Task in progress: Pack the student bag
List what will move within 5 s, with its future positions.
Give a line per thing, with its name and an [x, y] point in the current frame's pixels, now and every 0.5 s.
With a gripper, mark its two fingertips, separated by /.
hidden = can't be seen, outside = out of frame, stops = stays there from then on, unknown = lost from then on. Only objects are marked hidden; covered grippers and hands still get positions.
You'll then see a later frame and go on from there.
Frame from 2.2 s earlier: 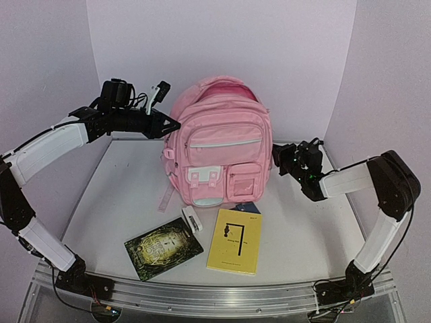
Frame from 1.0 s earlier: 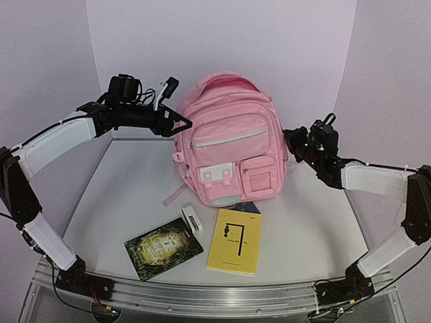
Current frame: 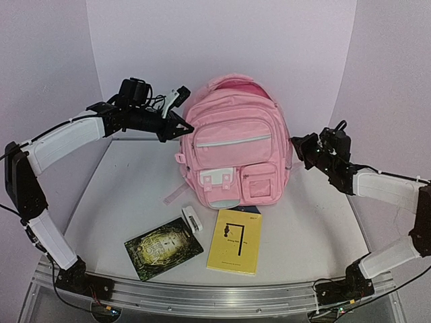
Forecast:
robot's left gripper: [192, 129]/[192, 130] [191, 130]/[192, 131] [193, 127]/[194, 128] [195, 126]/[196, 127] [199, 125]/[200, 126] [186, 119]/[197, 127] [158, 143]/[171, 143] [172, 158]/[181, 155] [187, 155]/[188, 155] stops
robot's right gripper: [294, 139]/[294, 140] [294, 119]/[294, 120] [285, 99]/[286, 99] [258, 85]/[258, 85] [226, 87]/[226, 87] [219, 94]/[220, 94] [221, 95]/[221, 95] [219, 95]/[220, 96] [210, 97]/[211, 97] [199, 100]/[200, 100] [194, 107]/[194, 107]

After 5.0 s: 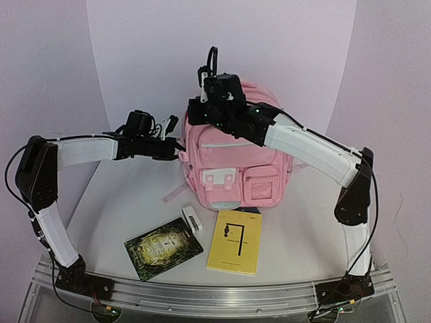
pink backpack: [237, 145] [233, 144] [229, 144] stops
robot's left gripper: [187, 153]/[187, 153] [182, 148]/[182, 148] [176, 153]/[177, 153] [164, 125]/[171, 127] [170, 119]/[178, 115] [176, 118]/[182, 109] [181, 123]/[186, 112] [185, 124]/[188, 114] [186, 118]/[188, 112] [187, 116]/[188, 113] [184, 117]/[184, 116]
robot's right gripper: [194, 107]/[194, 107] [188, 110]/[189, 110] [182, 113]/[183, 113] [175, 116]/[192, 115] [227, 100]/[248, 104] [250, 101]/[274, 108] [249, 104]/[275, 112] [250, 109]/[274, 115] [250, 109]/[273, 115] [250, 109]/[273, 115] [254, 111]/[275, 117]

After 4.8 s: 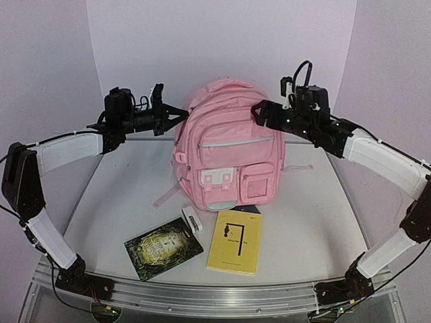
robot's left gripper: [186, 114]/[187, 114] [176, 123]/[176, 123] [167, 140]/[167, 139] [166, 152]/[166, 151] [169, 156]/[169, 156] [165, 157]/[166, 157] [167, 162]/[168, 162] [162, 169]/[168, 166] [175, 183]/[182, 183] [183, 180]/[193, 180] [188, 176]/[194, 177]
robot's right gripper: [253, 110]/[274, 116] [255, 113]/[277, 120] [255, 114]/[277, 120] [255, 114]/[277, 121] [254, 115]/[276, 121] [257, 117]/[279, 124] stops

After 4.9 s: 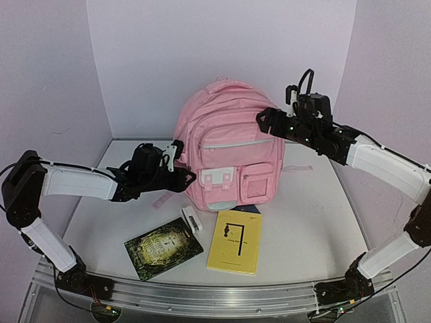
pink backpack: [228, 145] [226, 146] [223, 146] [223, 146] [223, 146] [222, 146] [219, 147] [218, 148] [218, 148] [218, 147] [223, 145]
robot's left gripper: [188, 176]/[194, 177] [189, 177]/[190, 178] [186, 179]/[189, 180] [184, 176]/[189, 177] [184, 177]/[188, 177] [184, 179]/[187, 179] [183, 183]/[185, 183] [181, 183]/[183, 182] [184, 169]/[185, 168] [186, 138]/[187, 138] [200, 129]/[200, 128]

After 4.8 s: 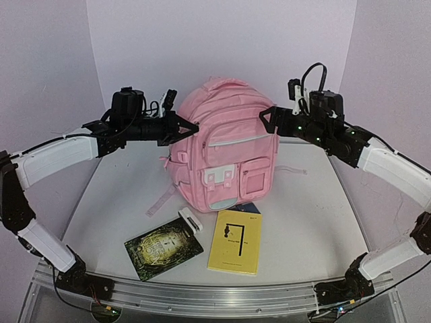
robot's left gripper: [197, 130]/[197, 129] [193, 133]/[197, 131] [168, 140]/[175, 135] [167, 153]/[178, 150] [165, 159]/[181, 160] [172, 159]/[181, 162] [177, 161]/[180, 162] [179, 163]/[181, 164] [179, 163]/[181, 164] [176, 161]/[181, 163] [164, 132]/[180, 138]
robot's right gripper: [261, 115]/[283, 118] [246, 119]/[267, 116] [220, 129]/[237, 133] [193, 142]/[207, 152] [191, 130]/[199, 140] [191, 130]/[198, 137] [190, 129]/[195, 135] [188, 130]/[192, 135] [187, 130]/[192, 135] [188, 127]/[192, 132] [193, 132]/[193, 132]

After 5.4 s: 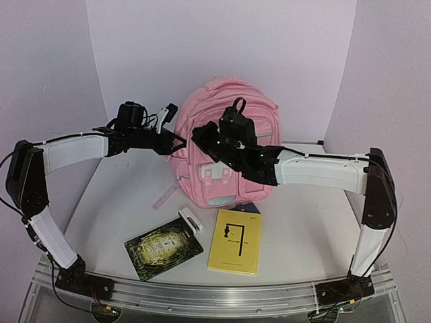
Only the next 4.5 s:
pink backpack: [226, 143] [222, 145] [220, 148] stops
robot's left gripper: [181, 140]/[187, 144] [183, 148]/[183, 148] [182, 153]/[183, 154] stops
robot's right gripper: [196, 131]/[196, 131] [197, 123]/[210, 121] [193, 141]/[204, 125] [185, 153]/[190, 136] [189, 136]/[190, 134] [200, 105]/[200, 105] [215, 89]/[232, 77] [189, 135]/[206, 109] [193, 131]/[207, 111] [200, 111]/[208, 103]

